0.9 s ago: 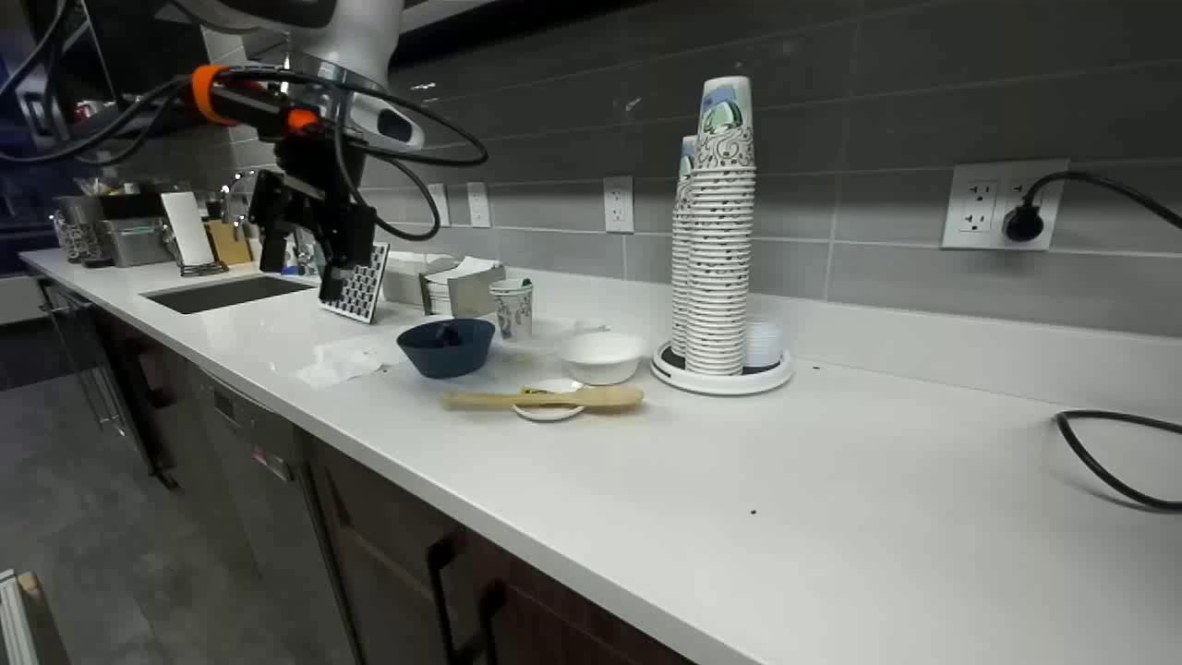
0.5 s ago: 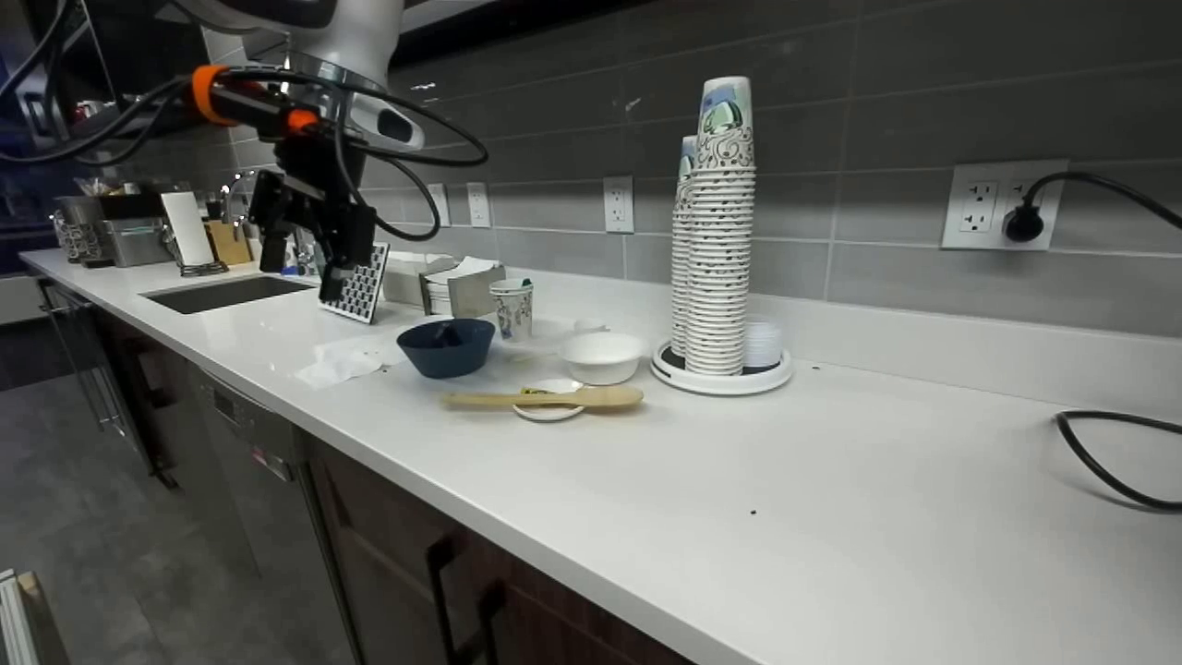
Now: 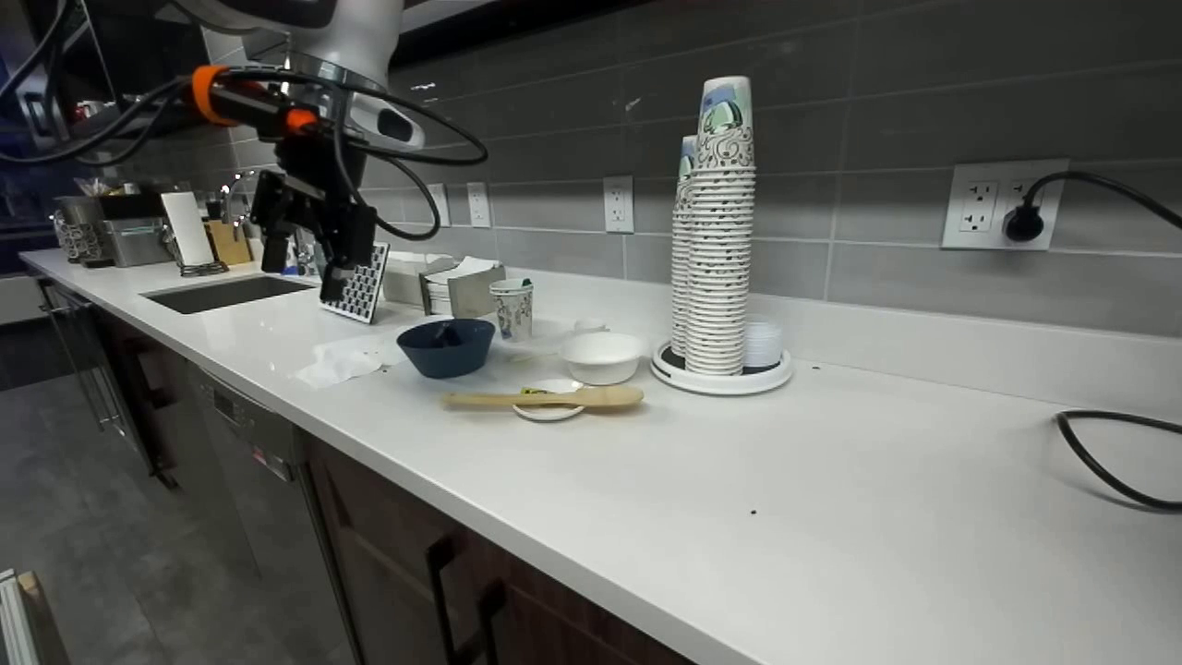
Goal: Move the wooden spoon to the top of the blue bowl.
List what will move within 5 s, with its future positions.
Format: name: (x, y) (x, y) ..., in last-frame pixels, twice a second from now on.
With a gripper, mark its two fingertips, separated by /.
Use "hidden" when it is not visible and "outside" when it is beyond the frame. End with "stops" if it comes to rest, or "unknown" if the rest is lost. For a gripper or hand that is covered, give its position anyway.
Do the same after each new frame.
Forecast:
wooden spoon: (550, 397) (550, 397) (550, 397) (550, 397) (550, 397) (550, 397) (550, 397) (550, 397) (550, 397) (534, 369) (451, 299)
gripper: (330, 300)/(277, 275) (428, 303)/(396, 280) (470, 309)/(444, 286) (487, 351)/(478, 327) (514, 365)/(510, 338) (533, 399)/(538, 369) (541, 403)/(546, 383) (542, 409)/(547, 389) (545, 409)/(547, 401) (534, 382)/(535, 375) (457, 310)/(455, 304)

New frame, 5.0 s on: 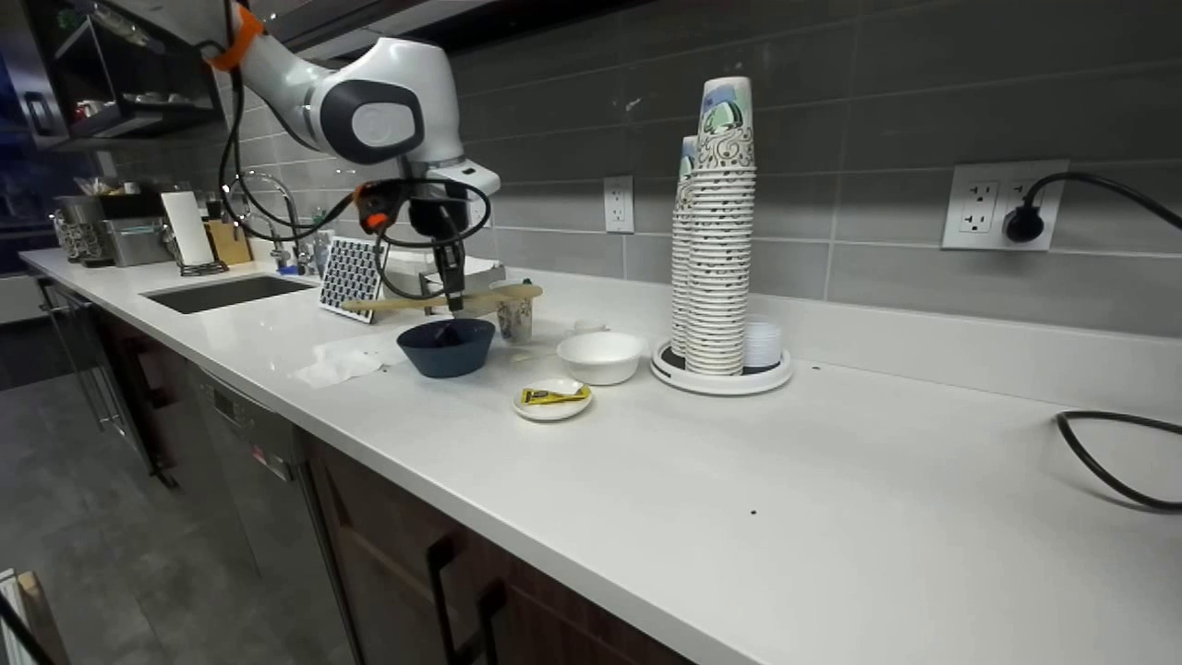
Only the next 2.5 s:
wooden spoon: (451, 299) (434, 306) (437, 314) (452, 325) (458, 332) (458, 336)
gripper: (457, 310)/(455, 304) (415, 311)/(411, 306) (451, 322)/(447, 317) (462, 333)/(458, 328) (468, 340)/(464, 336) (470, 333)/(458, 320)

